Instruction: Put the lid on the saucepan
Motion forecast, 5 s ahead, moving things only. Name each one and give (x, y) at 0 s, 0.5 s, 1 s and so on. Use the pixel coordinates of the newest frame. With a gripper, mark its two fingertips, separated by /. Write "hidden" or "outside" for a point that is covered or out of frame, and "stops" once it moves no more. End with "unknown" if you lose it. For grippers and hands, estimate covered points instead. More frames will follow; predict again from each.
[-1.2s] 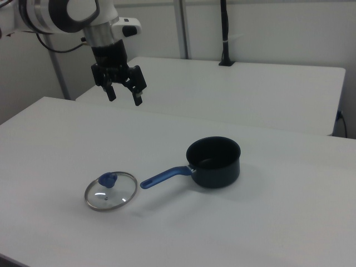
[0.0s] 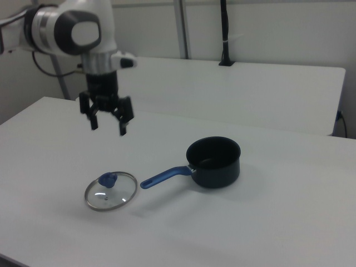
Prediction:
glass lid with blue knob: (111, 190) (110, 190) (108, 189) (109, 188) (134, 169) (159, 149) (183, 132) (202, 142) (210, 148) (209, 150) (209, 151)
gripper: (125, 133)/(98, 128) (115, 169)/(94, 162) (117, 179)/(96, 172) (113, 183)/(99, 177) (115, 170)/(101, 165) (135, 130)/(122, 123) (187, 128)/(177, 119) (210, 138)/(201, 128) (213, 147)/(203, 137) (220, 136)/(208, 121) (183, 111)/(172, 97)

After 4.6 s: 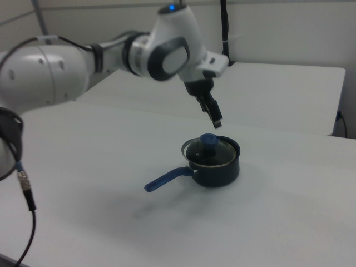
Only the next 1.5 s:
gripper: (218, 127)/(207, 112) (173, 110)/(162, 96) (139, 110)/(126, 97) (136, 107)/(115, 98)

